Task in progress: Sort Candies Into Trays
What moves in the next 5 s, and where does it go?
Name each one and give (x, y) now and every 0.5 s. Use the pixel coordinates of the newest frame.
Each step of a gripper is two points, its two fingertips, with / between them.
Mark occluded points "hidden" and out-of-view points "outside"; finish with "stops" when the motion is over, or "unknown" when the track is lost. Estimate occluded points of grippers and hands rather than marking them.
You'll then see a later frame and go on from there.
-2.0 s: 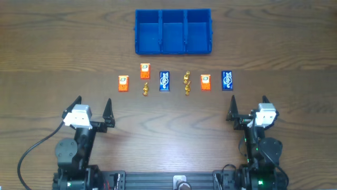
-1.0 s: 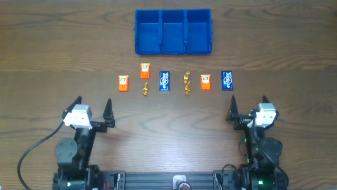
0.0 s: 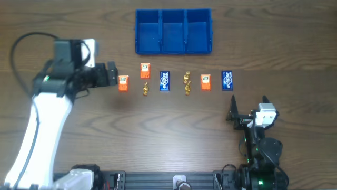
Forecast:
orange Tic Tac box: (123, 83) hidden (123, 83) hidden hidden hidden (147, 42) stops
left gripper: (86, 77)/(115, 77) (112, 83)/(136, 83) (117, 83)/(130, 83) (128, 46)/(141, 46) (134, 30)/(150, 30) (137, 27)/(157, 27) (138, 37)/(160, 37) (137, 64)/(159, 64) (136, 73)/(157, 74) (137, 72)/(154, 73) (139, 67)/(152, 67)

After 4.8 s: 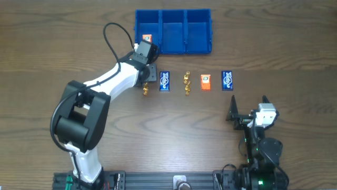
left gripper: (140, 72)/(151, 73) (139, 59)/(153, 59) (139, 45)/(155, 45) (138, 31)/(157, 32) (194, 62)/(218, 66) (200, 78)/(222, 82) (200, 82)/(214, 84) (200, 81)/(212, 83) (191, 59)/(203, 62) (161, 35)/(173, 37) (131, 33)/(146, 33)

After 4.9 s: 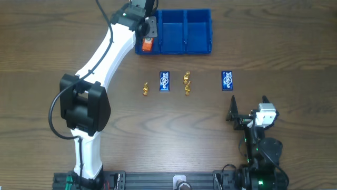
left gripper: (141, 32)/(153, 33) (91, 34)/(120, 34) (40, 36)/(88, 36) (63, 76)/(98, 79) (82, 94)/(112, 98) stops
right gripper: (233, 95)/(264, 96) (233, 95)/(264, 96) (233, 95)/(264, 96) (233, 95)/(264, 96) (233, 95)/(264, 96) (233, 95)/(264, 96) (236, 95)/(268, 95) (246, 93)/(282, 94) (236, 88)/(268, 88) (226, 82)/(254, 83) (215, 77)/(240, 77)

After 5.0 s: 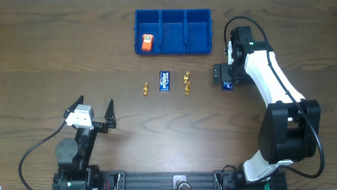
blue Eclipse gum pack: (227, 80) (227, 80) (226, 80) hidden hidden hidden hidden (173, 40) stops
blue Eclipse gum pack: (165, 81) (165, 81) (165, 81) (165, 81) (165, 81) (165, 81) (165, 81) (165, 81) (165, 81) (165, 81) (171, 52)
right gripper: (215, 77)/(240, 77) (215, 79)/(238, 79) (219, 80)/(233, 80) (194, 55)/(207, 55) (168, 31)/(181, 31) (166, 36)/(179, 36) (157, 43)/(178, 43) (150, 67)/(175, 67) (155, 81)/(172, 81) (158, 81)/(171, 81) (162, 49)/(175, 49)

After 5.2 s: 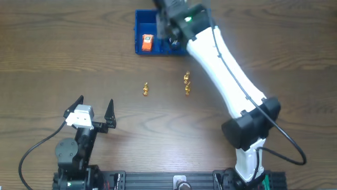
gold-wrapped candy: (146, 89) (146, 89) (146, 89) (146, 89) (146, 89) (146, 89) (146, 90) hidden hidden hidden (193, 30)
right gripper: (164, 33)/(177, 33) (165, 32)/(177, 32) (159, 31)/(182, 31) (142, 66)/(164, 65) (134, 88)/(152, 86) (141, 88)/(149, 87) (141, 88)/(148, 87) (173, 49)/(180, 49) (192, 23)/(199, 23) (182, 23)/(204, 23) (177, 69)/(199, 69)

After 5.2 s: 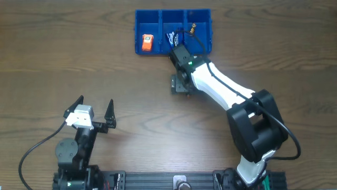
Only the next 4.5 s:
gold-wrapped candy: (187, 89) hidden hidden hidden hidden hidden (203, 38) (203, 38) hidden hidden
right gripper: (174, 87)/(197, 87) (180, 87)/(193, 87) (183, 88)/(190, 88) (193, 58)/(201, 58) (197, 40)/(204, 40) (183, 41)/(207, 41) (173, 77)/(196, 77) (180, 77)/(191, 77) (188, 60)/(196, 60) (195, 42)/(202, 42)

